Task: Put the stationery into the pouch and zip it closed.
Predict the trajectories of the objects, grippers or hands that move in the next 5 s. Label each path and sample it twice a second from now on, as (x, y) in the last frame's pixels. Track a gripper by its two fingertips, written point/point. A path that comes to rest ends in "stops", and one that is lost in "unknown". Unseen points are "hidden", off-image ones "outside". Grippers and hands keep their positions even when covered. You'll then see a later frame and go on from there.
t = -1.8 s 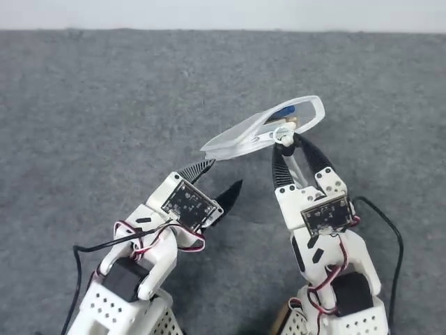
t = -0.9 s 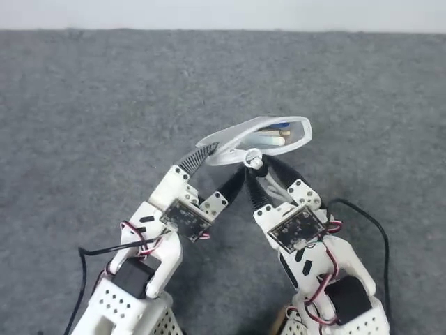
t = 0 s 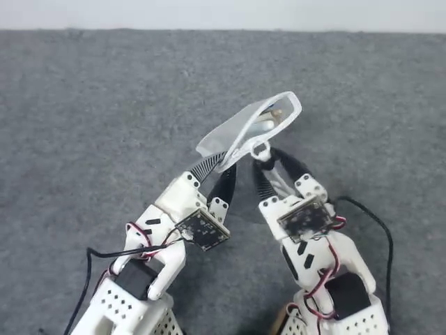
left gripper: (229, 151)/(236, 161) (228, 157)/(235, 166) (229, 158)/(235, 167) (229, 158)/(235, 167) (229, 159)/(235, 168) (229, 161)/(235, 170) (231, 161)/(236, 170) (232, 161)/(237, 171) (232, 162)/(238, 171) (223, 159)/(234, 170) (189, 147)/(224, 162)
right gripper: (254, 158)/(270, 147) (263, 148)/(278, 137) (278, 141)/(293, 132) (289, 129)/(305, 121) (304, 124)/(321, 118) (313, 122)/(330, 116) (321, 110)/(337, 103) (324, 109)/(340, 104) (327, 111)/(344, 106) (325, 115)/(337, 109) (314, 123)/(327, 118)

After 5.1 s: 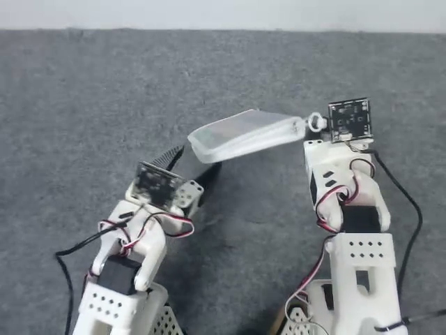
translucent mesh zipper pouch: (245, 135) (239, 121) (236, 135) (240, 173) (240, 184) stops
left gripper: (185, 145)/(222, 161) (150, 129)/(192, 132) (132, 126)/(175, 124) (115, 124)/(157, 116) (110, 123)/(135, 117) (117, 120)/(127, 119) (128, 122)/(133, 123) (141, 128)/(146, 129) (152, 133)/(157, 134) (153, 140)/(156, 140) (158, 159)/(161, 159)
right gripper: (313, 124)/(326, 119) (279, 139)/(294, 131) (271, 146)/(290, 134) (272, 145)/(296, 131) (272, 142)/(290, 132) (289, 129)/(299, 126) (301, 125)/(307, 124) (303, 130)/(309, 129) (303, 136)/(309, 136) (295, 154)/(301, 154) (295, 180)/(300, 180)

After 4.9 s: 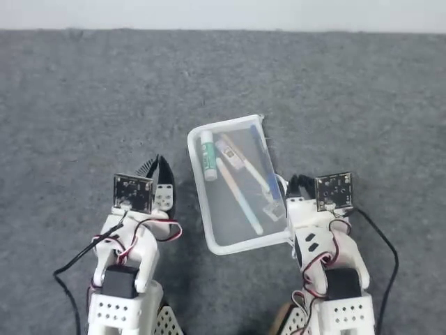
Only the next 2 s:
left gripper: (157, 155)/(161, 155) (159, 183)/(163, 184) (158, 205)/(162, 205) stops
right gripper: (295, 174)/(300, 174) (295, 211)/(301, 210) (294, 226)/(300, 225) stops

